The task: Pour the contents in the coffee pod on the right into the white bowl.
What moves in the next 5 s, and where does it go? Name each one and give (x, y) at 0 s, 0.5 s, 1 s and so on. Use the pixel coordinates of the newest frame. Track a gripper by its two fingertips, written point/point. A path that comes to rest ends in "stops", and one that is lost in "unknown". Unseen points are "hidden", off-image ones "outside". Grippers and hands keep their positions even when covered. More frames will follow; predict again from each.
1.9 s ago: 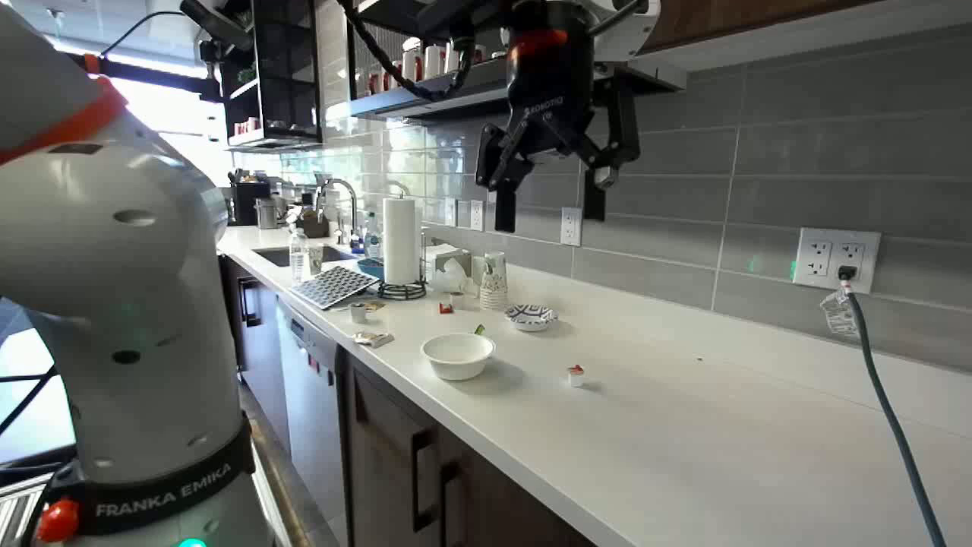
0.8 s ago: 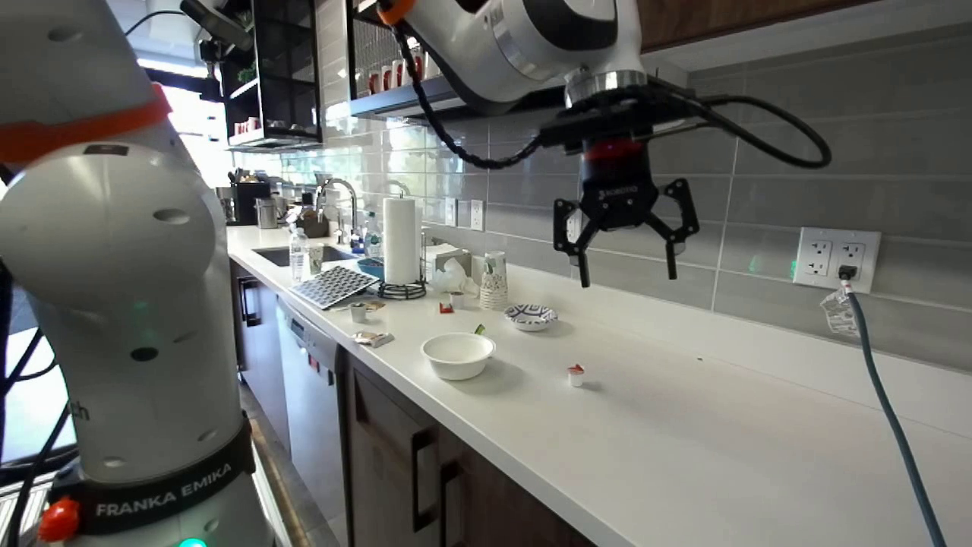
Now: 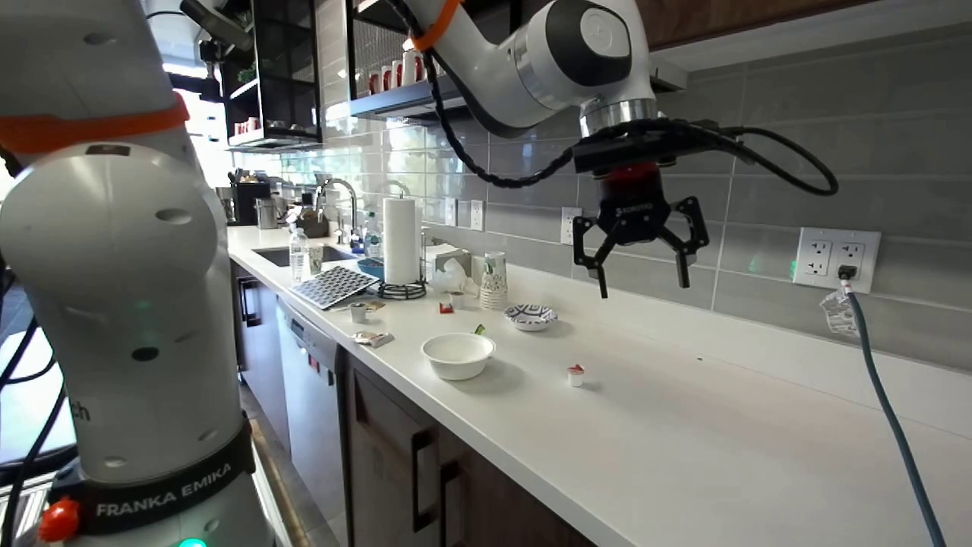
gripper: (682, 286)/(609, 296) (614, 300)/(558, 294) (609, 305)/(559, 296) (593, 308)/(549, 294) (579, 305)/(539, 290) (582, 341)/(541, 327) (581, 362)/(540, 347) (578, 370)/(538, 354) (582, 370)/(541, 355) (587, 374)/(546, 361) (590, 375)/(552, 363)

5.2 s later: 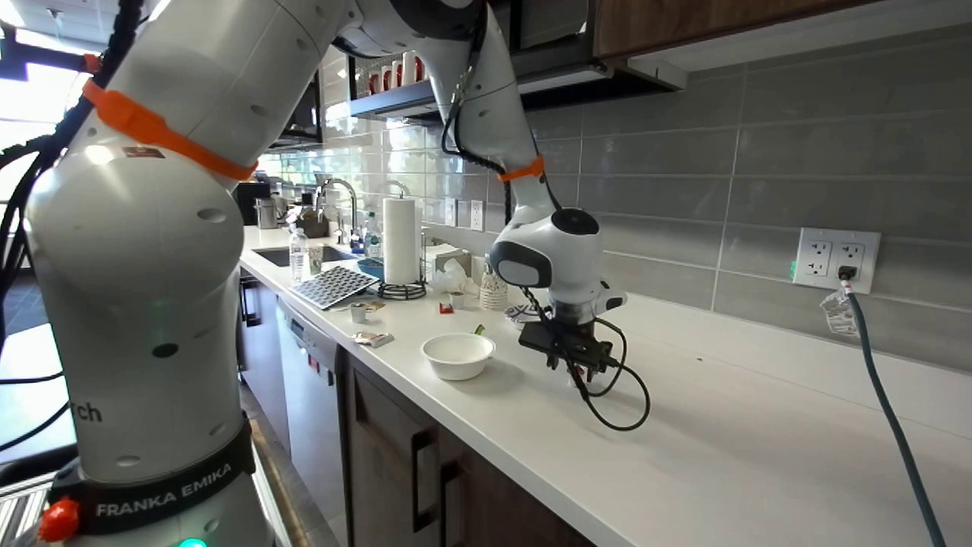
small white coffee pod with red lid: (576, 375) (576, 375) (576, 375) (576, 375) (576, 375) (575, 375) (572, 375) (569, 375) (563, 375) (556, 374) (548, 372)
gripper: (588, 377)/(555, 366) (590, 377)/(558, 367) (590, 377)/(558, 367) (589, 377)/(559, 368) (586, 377)/(562, 370) (583, 377)/(565, 371) (581, 376)/(565, 371) (575, 374)/(560, 370) (569, 372)/(559, 369) (562, 370)/(551, 367) (553, 371)/(545, 370)

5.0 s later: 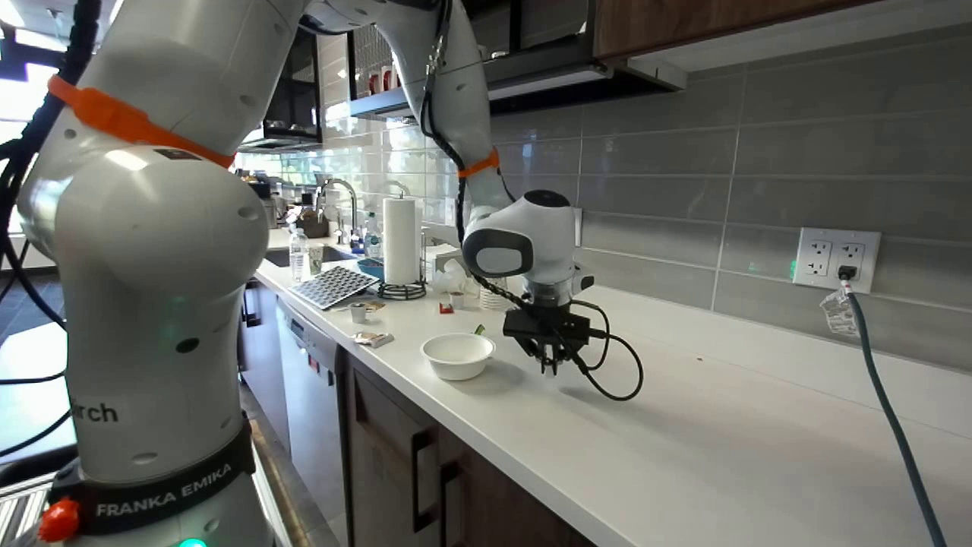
small white coffee pod with red lid: (548, 372) (537, 363) (525, 354) (500, 338) (478, 337) (474, 335) (472, 334) stops
gripper: (553, 371)/(545, 370) (546, 363)/(537, 363) (530, 353)/(522, 353) (505, 340)/(496, 339) (483, 339)/(474, 338) (476, 337)/(469, 336) (476, 337)/(471, 336) stops

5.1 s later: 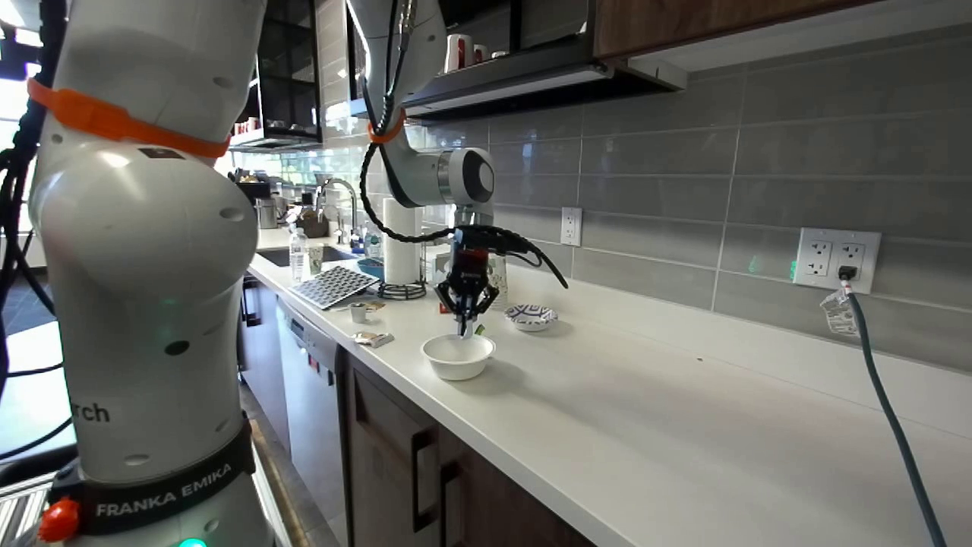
small white coffee pod with red lid: (465, 333) (463, 333) (460, 333) (460, 332) (460, 332) (463, 329) (470, 323) (475, 317) (474, 312) (469, 309) (465, 311)
gripper: (468, 335)/(464, 335) (464, 335)/(460, 335) (466, 336)/(459, 336) (470, 335)/(464, 335) (468, 333)/(462, 333) (465, 333)/(459, 333) (476, 325)/(469, 325) (482, 316)/(475, 315) (483, 312)/(476, 311) (475, 308)/(466, 306) (471, 310)/(463, 308)

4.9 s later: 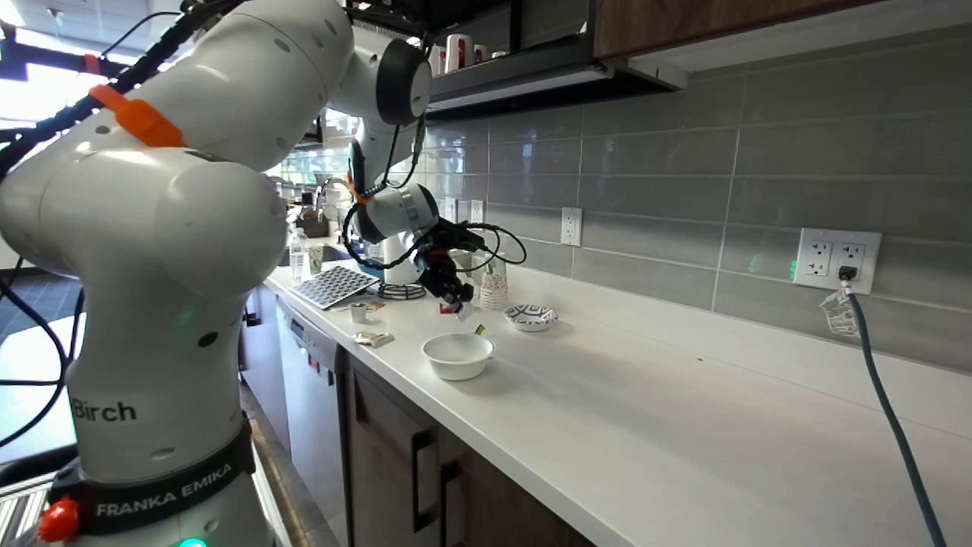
small white coffee pod with red lid: (463, 311) (469, 309) (475, 305) (478, 303) (477, 299) (472, 298) (464, 305) (455, 317) (448, 326) (443, 333) (443, 336)
gripper: (470, 310)/(462, 308) (475, 307)/(469, 305) (481, 303)/(475, 301) (485, 301)/(478, 299) (484, 297)/(478, 295) (480, 295)/(473, 293) (469, 302)/(462, 300) (460, 318)/(452, 316) (454, 326)/(446, 325) (450, 332)/(442, 332) (450, 335)/(441, 336)

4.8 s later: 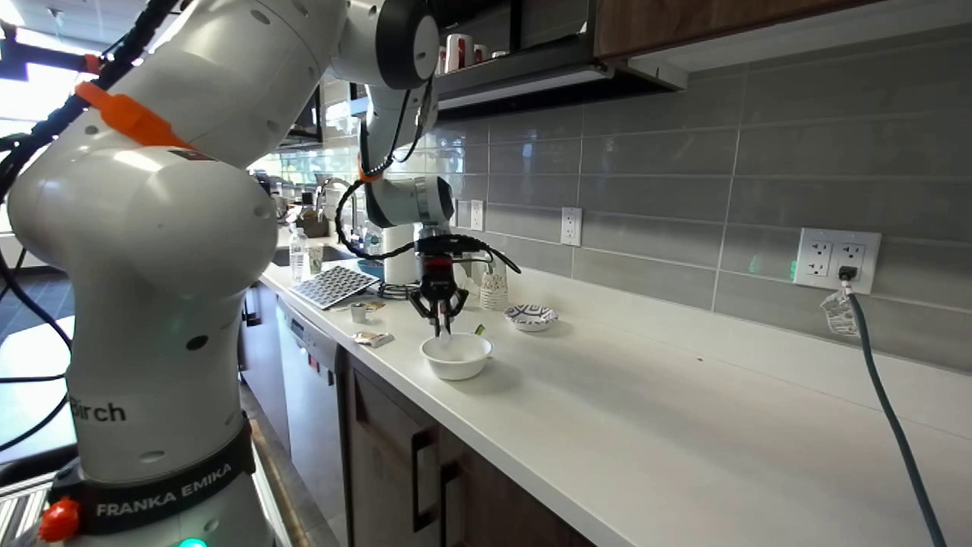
small white coffee pod with red lid: (443, 336) (442, 337) (491, 291) (538, 254) (563, 266) (574, 292) (582, 317) (593, 339) (609, 363) (617, 390) (620, 401)
gripper: (450, 334)/(442, 335) (449, 335)/(442, 336) (483, 306)/(475, 308) (548, 245)/(540, 248) (571, 263)/(561, 266) (578, 289)/(572, 290) (589, 315)/(579, 317) (600, 335)/(591, 337) (616, 359)/(607, 360) (625, 388)/(608, 389) (634, 391)/(593, 391)

